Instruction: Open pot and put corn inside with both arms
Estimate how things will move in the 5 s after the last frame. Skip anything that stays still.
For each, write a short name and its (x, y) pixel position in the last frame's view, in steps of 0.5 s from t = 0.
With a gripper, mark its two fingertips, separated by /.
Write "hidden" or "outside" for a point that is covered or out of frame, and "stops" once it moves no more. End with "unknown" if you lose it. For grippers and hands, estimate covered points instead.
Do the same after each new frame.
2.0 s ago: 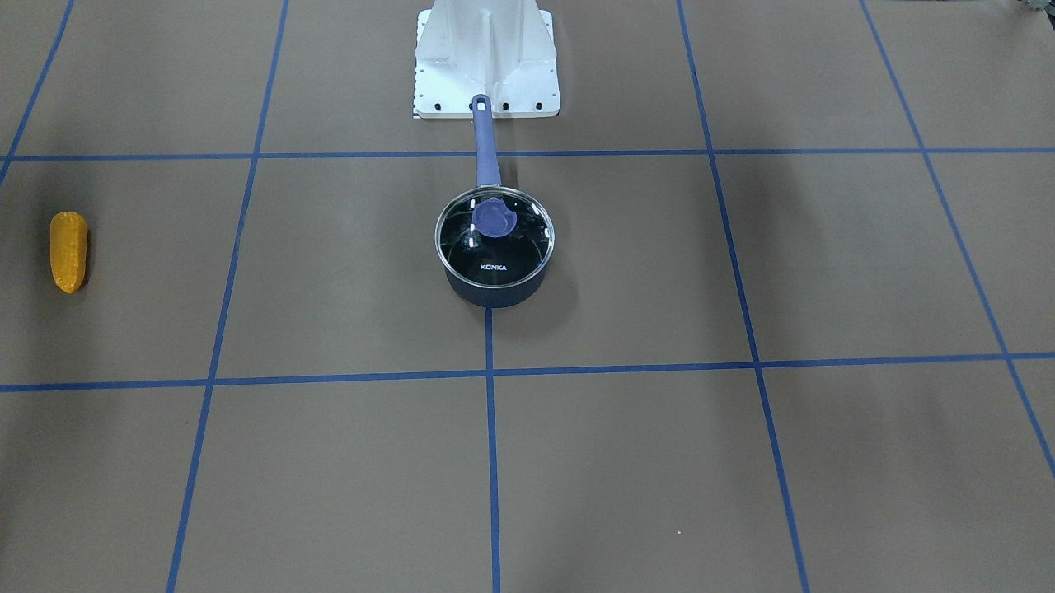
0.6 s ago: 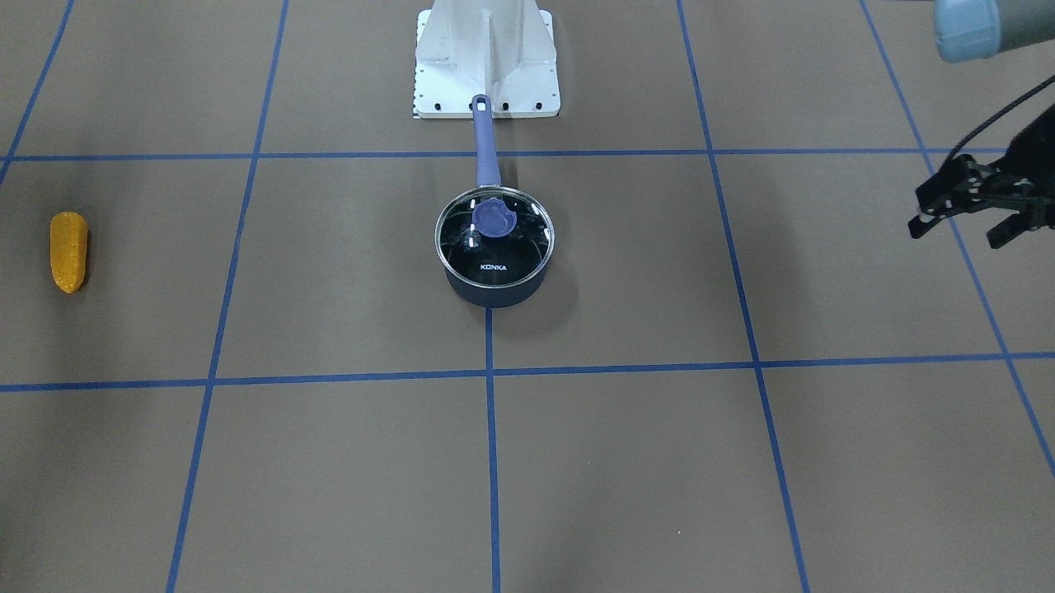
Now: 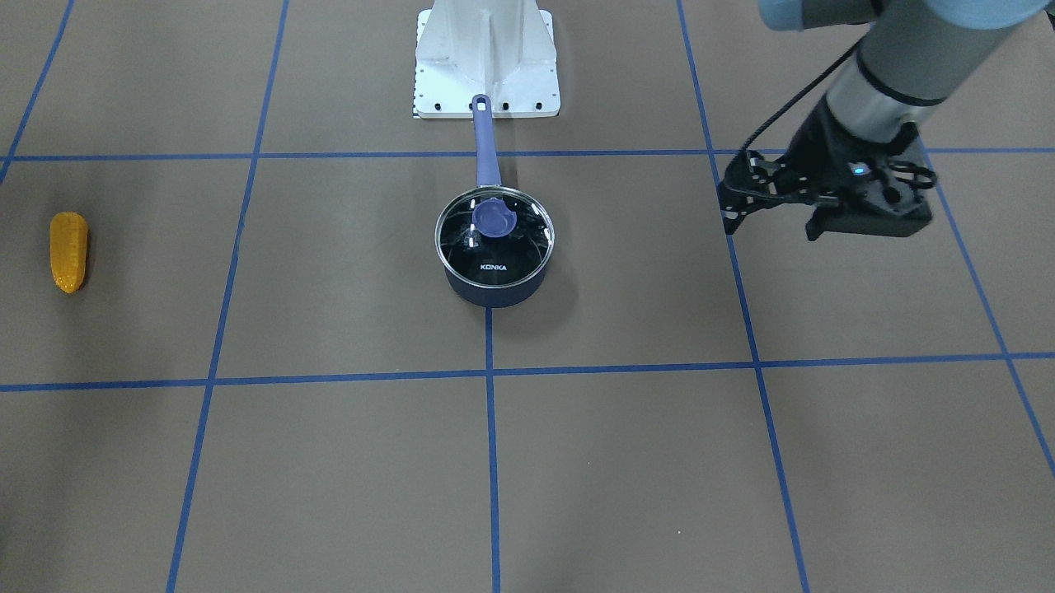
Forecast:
glass lid with blue knob: (495, 236) (495, 236) (495, 236) (495, 236) (495, 236) (495, 236) (495, 236) (493, 234) (511, 241) (538, 252) (632, 273)
robot's left gripper: (803, 237)/(728, 231) (677, 234)/(605, 231) (598, 248)/(530, 245) (551, 251)/(486, 248) (530, 236)/(467, 233) (525, 231)/(463, 229) (521, 231)/(465, 230) (513, 232)/(471, 231) (517, 232)/(473, 229) (564, 243)/(517, 242) (664, 268)/(615, 266)
robot's right gripper: outside outside (1, 258)/outside (30, 254)/outside (47, 252)/outside (50, 252)/outside (51, 252)/outside (52, 252)/outside (70, 247)/(2, 263) (90, 238)/(26, 254) (89, 235)/(30, 253)

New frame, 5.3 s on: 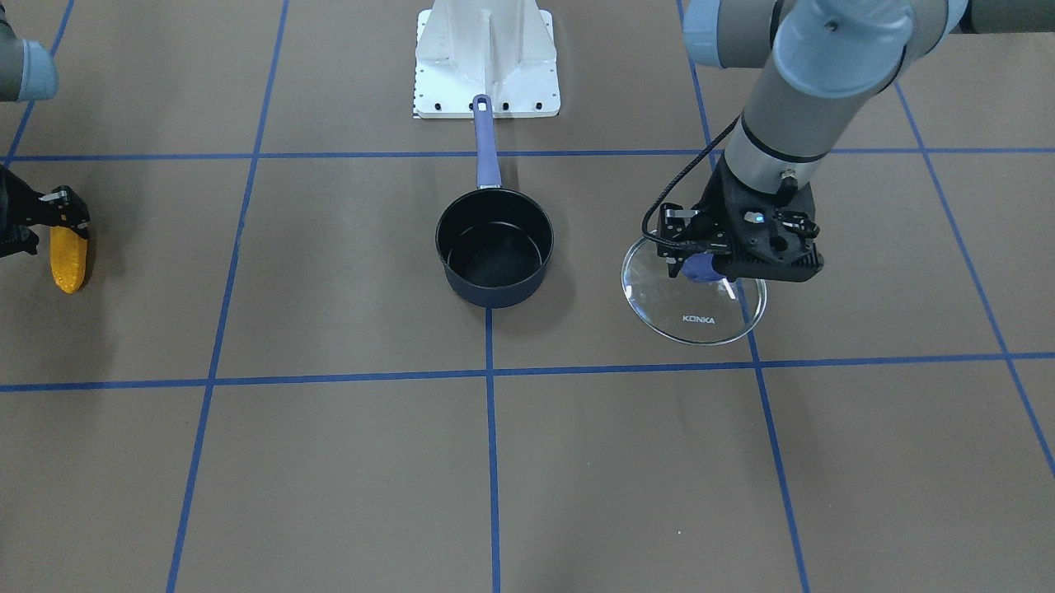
glass lid with blue knob: (694, 287) (704, 288) (715, 289) (726, 290) (749, 292) (784, 302) (819, 311) (819, 314) (816, 316) stops
yellow corn cob: (68, 252) (70, 251) (72, 251) (76, 251) (111, 247) (212, 228) (313, 209) (372, 203) (429, 198) (441, 198) (456, 196)
robot's left gripper: (723, 278)/(673, 274) (748, 281)/(698, 276) (752, 281)/(702, 276) (755, 281)/(705, 277) (776, 284)/(728, 278) (802, 297)/(757, 289) (849, 307)/(804, 298) (854, 319)/(812, 310) (845, 318)/(805, 308) stops
robot's right gripper: (88, 235)/(36, 251) (88, 239)/(49, 251) (91, 240)/(59, 250) (91, 240)/(65, 249) (116, 238)/(87, 247) (185, 219)/(156, 231) (326, 190)/(299, 201) (411, 176)/(383, 186) (449, 182)/(423, 191) (457, 182)/(431, 190) (469, 181)/(442, 188)

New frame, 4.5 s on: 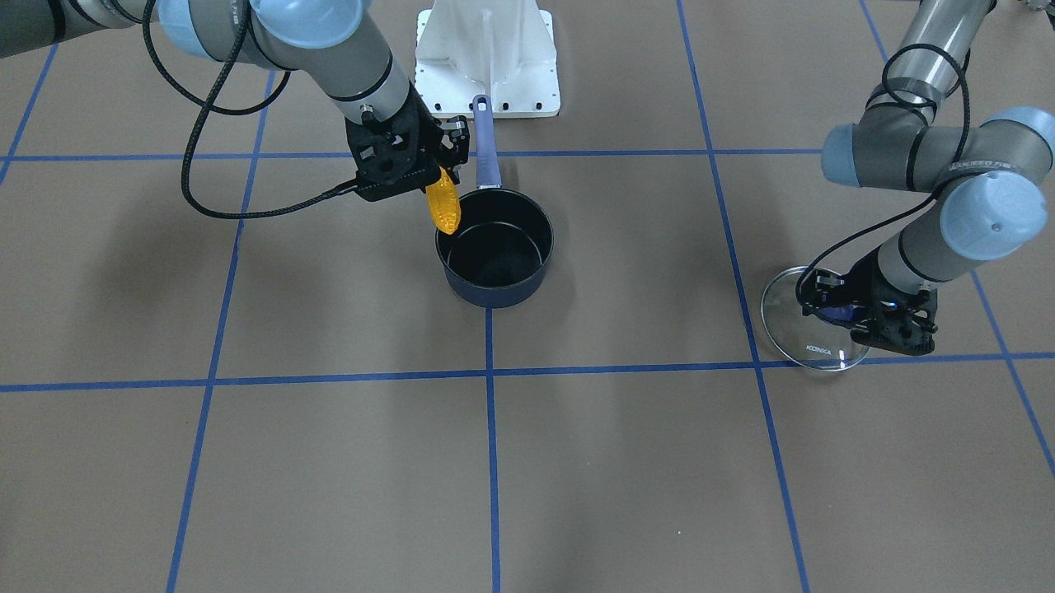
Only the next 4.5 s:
yellow corn cob: (440, 198) (455, 197) (472, 208) (491, 229) (510, 250) stops
robot's left gripper: (845, 319)/(806, 310) (847, 321)/(804, 311) (855, 322)/(799, 308) (876, 327)/(816, 312) (934, 333)/(872, 322) (1019, 332)/(951, 319) outside/(1036, 300) outside outside outside
robot's right gripper: (457, 182)/(430, 190) (467, 181)/(441, 188) (491, 198)/(465, 205) (510, 215)/(477, 225) (495, 216)/(434, 237) (348, 297)/(277, 311) (202, 323)/(122, 332) (65, 325)/outside outside outside

